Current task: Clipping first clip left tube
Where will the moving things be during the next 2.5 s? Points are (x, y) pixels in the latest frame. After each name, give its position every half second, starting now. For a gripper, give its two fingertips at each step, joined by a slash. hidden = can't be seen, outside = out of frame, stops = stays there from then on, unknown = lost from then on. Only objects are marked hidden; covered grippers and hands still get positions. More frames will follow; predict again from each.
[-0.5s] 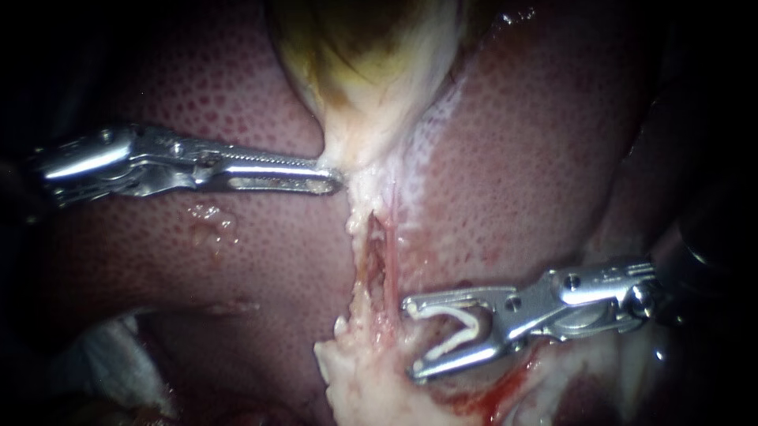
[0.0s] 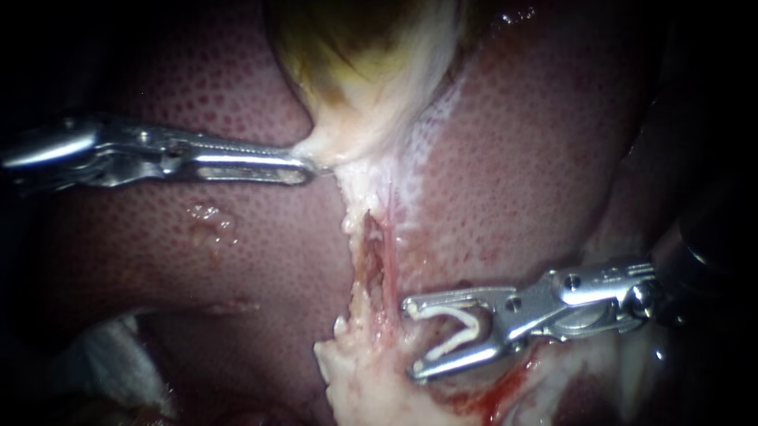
white surgical clip: (450, 330) (450, 330) (406, 308) (345, 283) (338, 280) (323, 292)
gallbladder with pale neck: (361, 77) (343, 69) (343, 69) (343, 71) stops
left gripper: (310, 163)/(314, 175) (245, 121)/(249, 135) (243, 123)/(246, 138) (245, 130)/(249, 144) (248, 134)/(251, 148) (252, 137)/(256, 151)
right gripper: (404, 305)/(413, 375) (404, 305)/(413, 375) (365, 283)/(366, 348) (311, 259)/(307, 319) (301, 258)/(303, 317) (288, 275)/(289, 328)

